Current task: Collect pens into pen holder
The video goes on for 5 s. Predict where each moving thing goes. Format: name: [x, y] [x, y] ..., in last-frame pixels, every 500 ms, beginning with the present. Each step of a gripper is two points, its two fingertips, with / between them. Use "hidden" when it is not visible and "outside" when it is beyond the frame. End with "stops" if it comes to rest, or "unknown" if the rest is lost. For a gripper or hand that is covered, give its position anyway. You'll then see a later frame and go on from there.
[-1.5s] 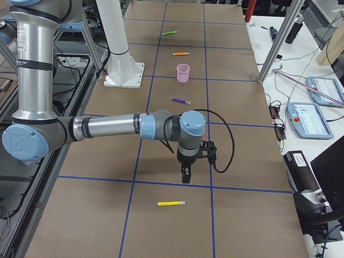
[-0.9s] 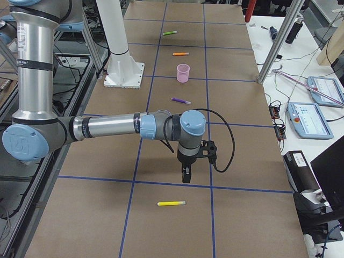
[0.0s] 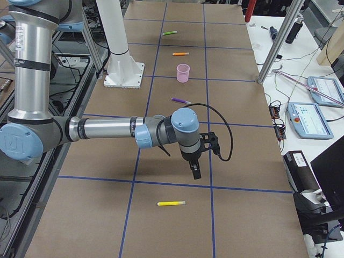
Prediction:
yellow pen: [171, 203] [171, 203] [171, 203] [171, 203] [171, 203] [173, 201] [182, 188] [191, 175] [201, 149] [209, 109] [201, 88]
robot's right gripper: [192, 159]/[197, 177] [183, 182]/[186, 202] [179, 190]/[180, 207] [177, 193]/[178, 206] [179, 197]/[180, 206] [178, 199]/[179, 207] [179, 201]/[179, 204] [190, 186]/[190, 189] [209, 144]/[210, 146] [213, 103]/[215, 105] [208, 69]/[209, 70]

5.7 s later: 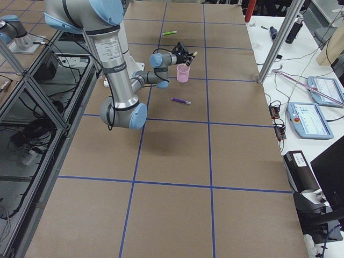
yellow pen: [191, 59] [187, 66] [184, 71] hidden hidden hidden [184, 72] stops
robot's left gripper: outside outside outside outside [203, 8]/[200, 11] [199, 25]/[198, 28] [195, 40]/[194, 44] [188, 45]/[188, 52] [182, 51]/[182, 57] [182, 54]/[182, 58] [182, 55]/[182, 58]
robot's right gripper: [193, 55]/[194, 57] [187, 59]/[188, 61] [187, 59]/[191, 64] [189, 54]/[195, 63] [203, 63]/[207, 73] [213, 77]/[215, 88] [218, 98]/[222, 110] [214, 115]/[219, 128] [213, 118]/[218, 132] stops

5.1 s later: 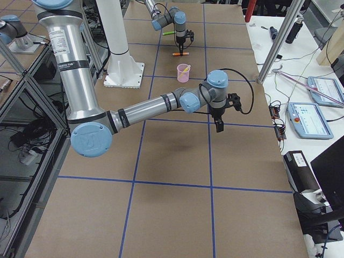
orange pen: [181, 54] [181, 54] [181, 53] [188, 50] [192, 49] [191, 53] [190, 57] [189, 62] [187, 65] [185, 69] [184, 70]
robot's left gripper: [182, 55]/[182, 58] [182, 56]/[182, 57] [182, 56]/[182, 57] [186, 52]/[185, 53] [195, 50]/[194, 51] [197, 53]/[196, 53] [192, 59]/[190, 60] [191, 63]/[189, 64] [192, 63]/[186, 64] [193, 60]/[184, 62] [199, 54]/[191, 58]
robot's right gripper: [214, 118]/[219, 131] [214, 118]/[219, 131] [214, 118]/[219, 131] [214, 118]/[219, 131] [215, 118]/[219, 131] [215, 118]/[220, 131] [216, 118]/[220, 131] [216, 118]/[220, 131] [216, 118]/[220, 132] [217, 116]/[222, 129] [218, 110]/[223, 123]

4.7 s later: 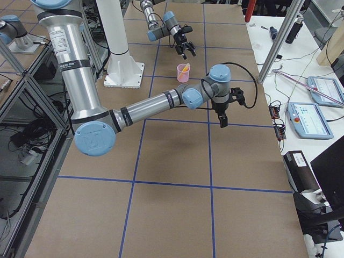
purple pen: hidden [181, 101] [181, 101] [181, 101] [181, 101] [181, 101] [181, 100] [182, 100] [184, 99] [186, 91] [187, 79]
robot's left gripper: [194, 58]/[186, 61] [202, 48]/[195, 53] [201, 31]/[196, 36] stops
robot's right gripper: [218, 114]/[222, 127] [216, 104]/[220, 117] [205, 90]/[204, 102] [191, 91]/[189, 101] [185, 97]/[182, 105] [184, 99]/[182, 105] [185, 99]/[184, 104] [185, 101]/[185, 103] [186, 101]/[186, 102] [197, 90]/[196, 91] [200, 70]/[200, 72]

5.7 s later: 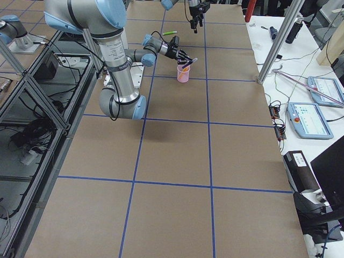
purple pen: [190, 63] [188, 66] [186, 70] [184, 73] hidden hidden hidden hidden hidden hidden hidden
robot's left gripper: [201, 29]/[196, 35] [201, 29]/[196, 35] [201, 29]/[196, 35] [197, 30]/[195, 36] [189, 26]/[190, 33] [181, 25]/[182, 30] [175, 26]/[176, 31] [172, 31]/[174, 35] [172, 33]/[173, 36] stops
robot's right gripper: [193, 62]/[192, 63] [191, 63]/[191, 64] [190, 55]/[190, 64] [201, 61]/[200, 71] [213, 76]/[215, 86] [218, 89]/[223, 101] [217, 98]/[224, 110] stops

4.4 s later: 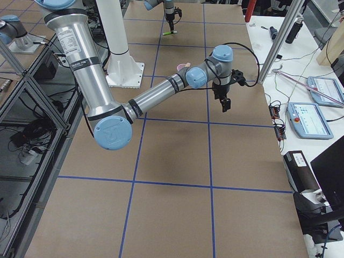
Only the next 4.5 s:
green pen: [169, 33] [169, 33] [172, 33] [177, 35] [182, 37] [185, 45] [188, 53] [189, 60] [186, 66] [184, 70]
robot's left gripper: [172, 34]/[173, 36] [172, 34]/[173, 36] [172, 35]/[172, 36] [173, 35]/[173, 36] [188, 39]/[187, 40] [191, 44]/[190, 45] [192, 57]/[190, 58] [193, 60]/[191, 61] [193, 61]/[189, 63] [194, 58]/[185, 61]

